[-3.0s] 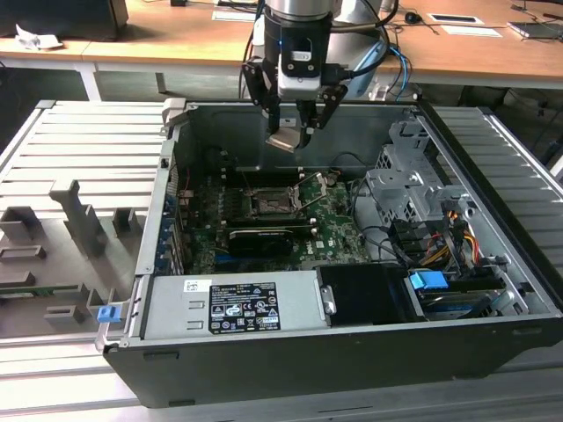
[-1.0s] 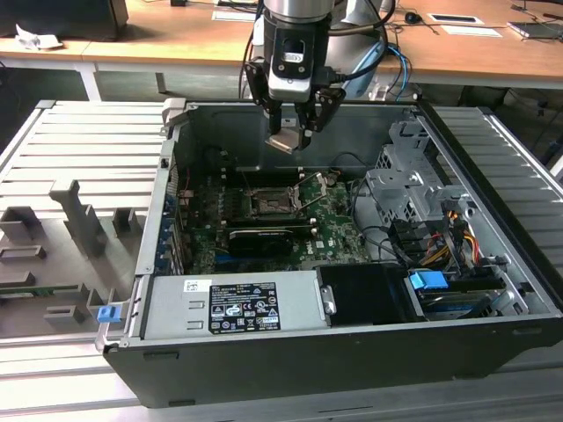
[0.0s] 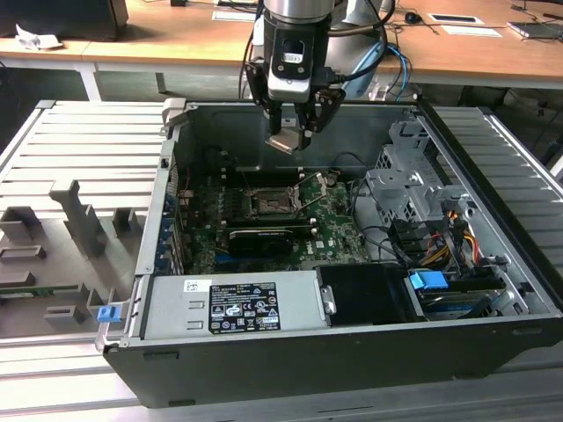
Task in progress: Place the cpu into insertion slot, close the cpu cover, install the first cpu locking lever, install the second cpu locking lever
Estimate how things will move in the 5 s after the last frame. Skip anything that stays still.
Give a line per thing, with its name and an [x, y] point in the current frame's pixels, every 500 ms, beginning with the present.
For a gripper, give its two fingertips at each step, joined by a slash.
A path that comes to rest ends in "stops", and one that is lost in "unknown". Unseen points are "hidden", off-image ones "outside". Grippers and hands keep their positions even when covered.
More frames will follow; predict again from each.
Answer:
silver cpu chip: [286, 141] [286, 142] [286, 143] [286, 144] [286, 145] [286, 146] [287, 147] [287, 149] [286, 152] stops
gripper: [301, 150]/[276, 137] [301, 151]/[277, 138] [301, 153]/[280, 138] [301, 154]/[280, 139] [300, 155]/[281, 139] [300, 155]/[281, 140] [300, 157]/[283, 140] [299, 160]/[284, 143] [299, 163]/[284, 146] [298, 167]/[285, 149] [296, 168]/[283, 150]

